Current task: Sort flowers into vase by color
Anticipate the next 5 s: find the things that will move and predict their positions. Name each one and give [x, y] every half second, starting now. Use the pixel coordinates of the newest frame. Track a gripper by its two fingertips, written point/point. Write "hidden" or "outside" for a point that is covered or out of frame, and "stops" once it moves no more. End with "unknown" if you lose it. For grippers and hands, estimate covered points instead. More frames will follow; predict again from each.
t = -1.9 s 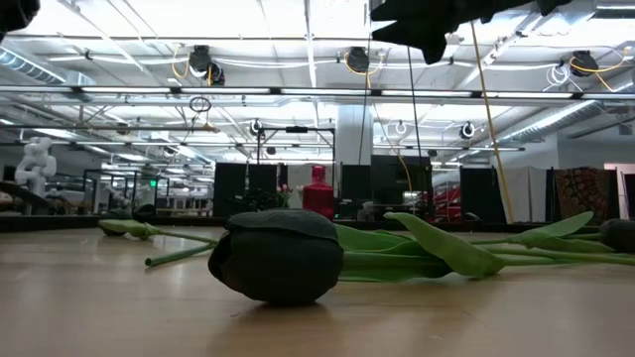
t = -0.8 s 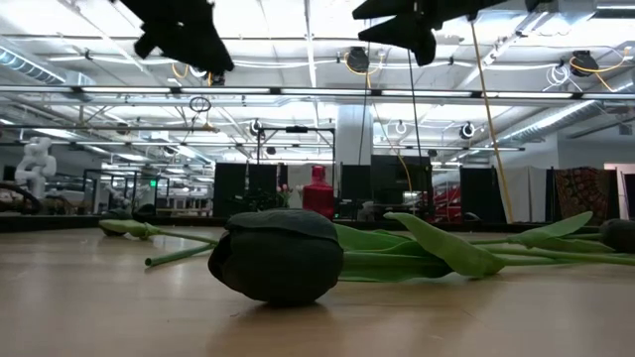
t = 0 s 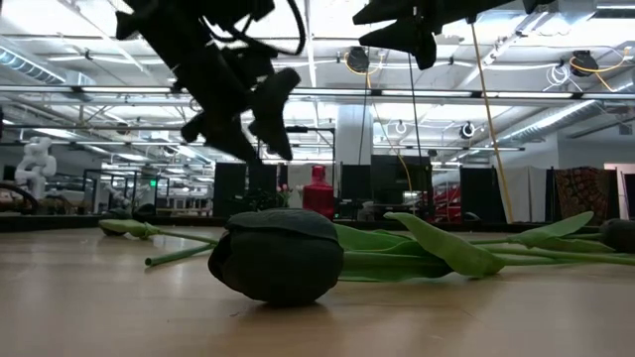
red tulip with green stem: [243, 243] [243, 243] [253, 242] [220, 203] [220, 42] [237, 27] hidden hidden [254, 24] [261, 33] [271, 46]
black tulip with green stem: [141, 229] [141, 229] [143, 229] [137, 221] [65, 226] stops
robot's left gripper: [263, 163]/[290, 156] [253, 213]/[277, 212] [257, 231]/[273, 232] [272, 187]/[275, 187] [266, 16]/[267, 15] outside outside outside outside outside outside
robot's right gripper: [353, 23]/[358, 42] [353, 23]/[359, 42] [355, 29]/[360, 46] [355, 29]/[360, 46] outside/[338, 19] outside/[282, 12] outside outside outside outside outside

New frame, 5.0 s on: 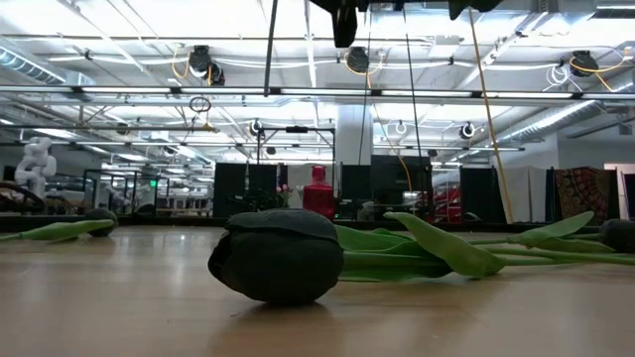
robot's right gripper: outside outside outside outside outside outside outside outside/[278, 0] stops

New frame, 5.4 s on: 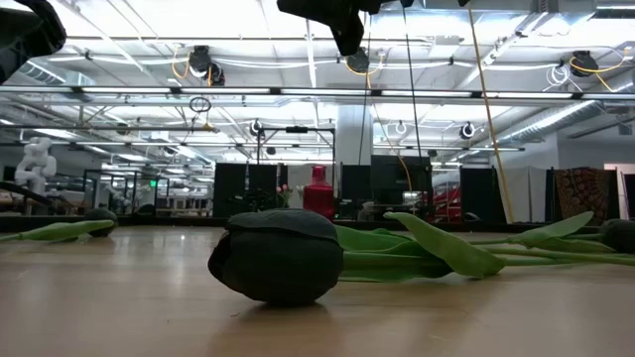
robot's right gripper: outside/[280, 4] [287, 5]/[288, 26] [330, 66]/[327, 82] [327, 59]/[324, 76] [326, 58]/[323, 75] [325, 59]/[323, 76] [325, 60]/[323, 76] [325, 60]/[323, 76] [326, 60]/[324, 77] [344, 76]/[340, 92] [381, 156]/[374, 165]

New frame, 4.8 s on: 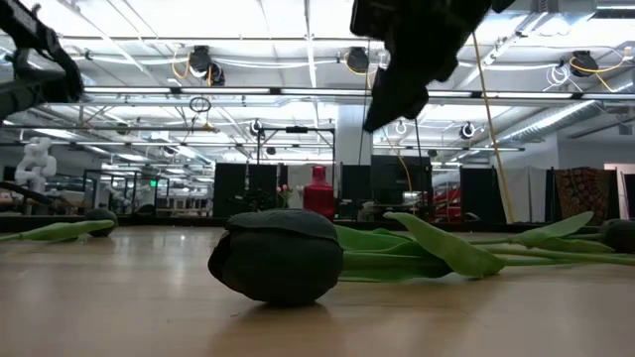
red tulip with green stem: [417, 246] [417, 246] [415, 246] [413, 246] [413, 246] [412, 246] [374, 132] [310, 42] [245, 23] [183, 12] [156, 9]
robot's left gripper: outside outside outside outside [142, 9]/outside [154, 33]/[154, 18] [154, 33]/[154, 17] [162, 5]/outside outside outside outside
robot's right gripper: [371, 113]/[366, 127] [408, 193]/[400, 200] [430, 221]/[422, 224] [437, 255]/[427, 256] [428, 231]/[421, 237] [428, 255]/[424, 256] [384, 168]/[384, 169] outside outside outside outside

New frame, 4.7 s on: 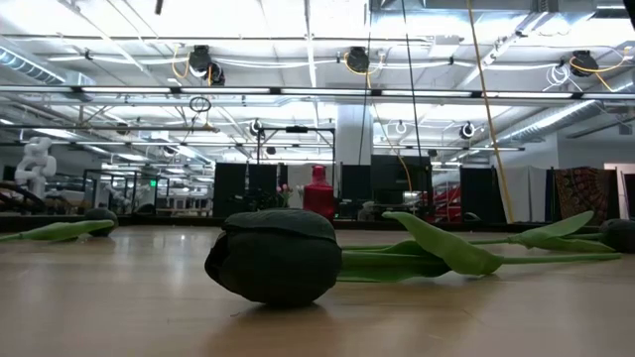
red tulip with green stem: [159, 7] [154, 11] [133, 12] hidden hidden hidden hidden hidden hidden hidden hidden

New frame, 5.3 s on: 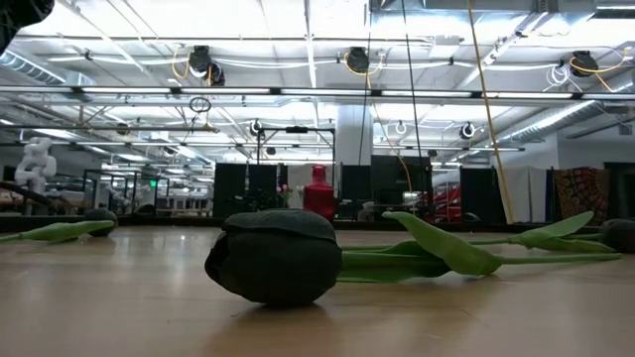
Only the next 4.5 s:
robot's left gripper: outside outside outside outside outside [148, 87]/[151, 68] [115, 172]/[124, 158] [85, 194]/[98, 181] [27, 230]/[45, 222] [32, 243]/[53, 236]
robot's right gripper: outside outside outside outside outside/[309, 21] outside/[318, 30] outside/[320, 25] stops

